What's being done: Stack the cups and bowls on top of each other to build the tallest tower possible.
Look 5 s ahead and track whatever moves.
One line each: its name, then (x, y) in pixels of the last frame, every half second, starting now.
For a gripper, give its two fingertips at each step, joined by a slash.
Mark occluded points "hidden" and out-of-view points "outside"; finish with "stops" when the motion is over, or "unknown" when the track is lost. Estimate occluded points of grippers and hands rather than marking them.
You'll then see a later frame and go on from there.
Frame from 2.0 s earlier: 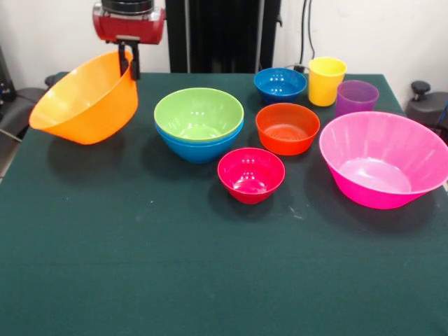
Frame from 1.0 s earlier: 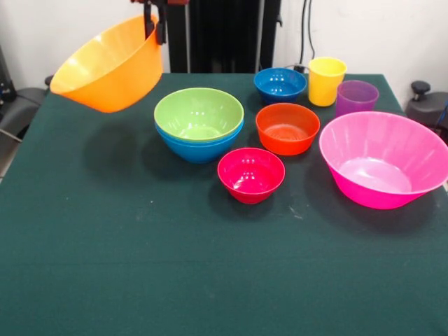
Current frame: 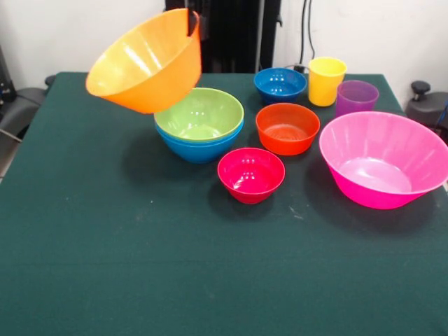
large orange bowl: (146, 62) (177, 71) (182, 85) (175, 93) (171, 95) (173, 94) (175, 94) (172, 94) (184, 97) (201, 102) (202, 102)
light green bowl: (199, 119) (199, 119) (196, 117) (188, 117) (185, 118) (186, 117) (187, 116) (184, 116) (190, 118) (202, 122) (203, 123)
medium light blue bowl: (199, 130) (199, 130) (196, 129) (189, 127) (186, 127) (188, 127) (188, 126) (186, 126) (191, 129) (202, 134) (203, 134)
gripper: (199, 38)/(199, 38) (231, 48)/(231, 48) (237, 64)/(237, 64) (231, 85)/(231, 85) (227, 89)/(227, 89) (227, 88)/(224, 88) (234, 88)/(210, 87) (223, 83)/(198, 81) (212, 53)/(186, 49) (209, 32)/(182, 28) (211, 31)/(184, 26)

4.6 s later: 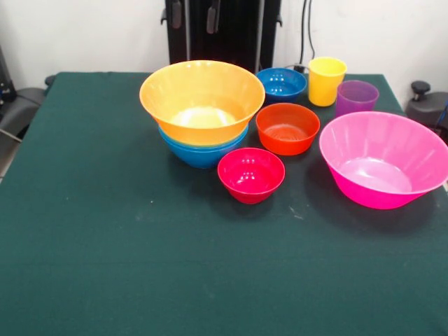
gripper: (209, 31)/(182, 27) (214, 31)/(187, 27) (253, 32)/(226, 29) (263, 44)/(235, 41) (251, 65)/(224, 62) (285, 101)/(258, 100) (346, 97)/(317, 96) (341, 61)/(310, 59) (319, 75)/(289, 71) (320, 80)/(291, 76) (327, 93)/(300, 89)

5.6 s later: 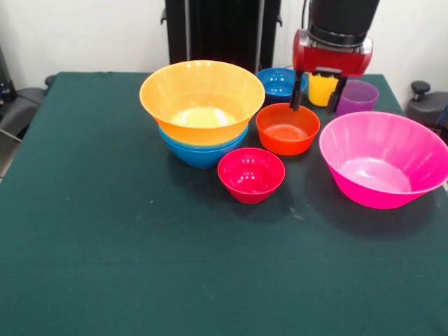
gripper: (327, 115)/(300, 111) (330, 128)/(304, 124) (348, 126)/(321, 121) (349, 130)/(323, 125) (339, 146)/(314, 141) (333, 155)/(309, 150) (332, 156)/(308, 151) (335, 159)/(312, 154) (335, 169)/(312, 164) (337, 170)/(316, 167) (337, 168)/(323, 165)

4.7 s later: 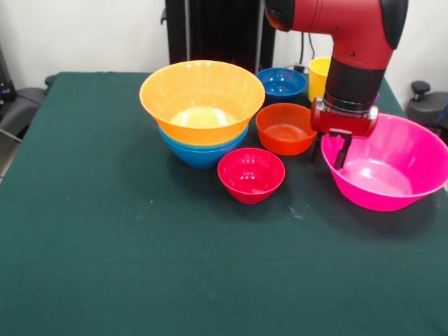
large pink bowl: (385, 161) (388, 162) (391, 162) (397, 158) (382, 133) (370, 116) (350, 93) (328, 76) (306, 60) (276, 43) (237, 29)
gripper: (335, 169)/(320, 166) (337, 168)/(324, 165) (340, 167)/(328, 165) (348, 146)/(348, 146) (331, 119)/(331, 119) (317, 103)/(317, 103) (295, 81)/(295, 81) (267, 62)/(267, 62) (245, 48)/(245, 48) (216, 21)/(216, 21) (173, 2)/(173, 2)

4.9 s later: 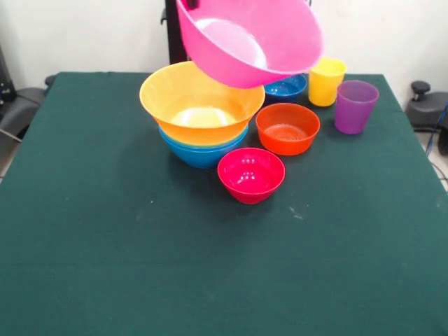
large pink bowl: (247, 32) (198, 18) (194, 17) (209, 20) (217, 22) (214, 25) (210, 33) (214, 39) (221, 41) (230, 43) (243, 50)
gripper: (184, 6)/(184, 6) outside outside (150, 0)/(150, 0) (159, 3)/(159, 3) (153, 5)/(153, 5) (150, 16)/(150, 16) (161, 25)/(161, 25) (169, 27)/(169, 27) (177, 29)/(177, 29) (195, 43)/(195, 43)

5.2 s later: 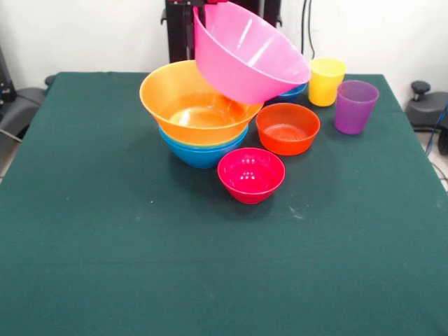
large pink bowl: (248, 53) (246, 55) (233, 53) (224, 55) (228, 60) (234, 64) (229, 68) (224, 72) (221, 74) (216, 77) (210, 81)
gripper: (198, 47)/(198, 47) (196, 48)/(196, 48) (182, 47)/(182, 47) (171, 49)/(171, 49) (182, 56)/(182, 56) (187, 59)/(187, 59) (183, 63)/(183, 63) (175, 71)/(175, 71) (173, 72)/(173, 72) (184, 73)/(161, 72) (182, 72)/(157, 71)

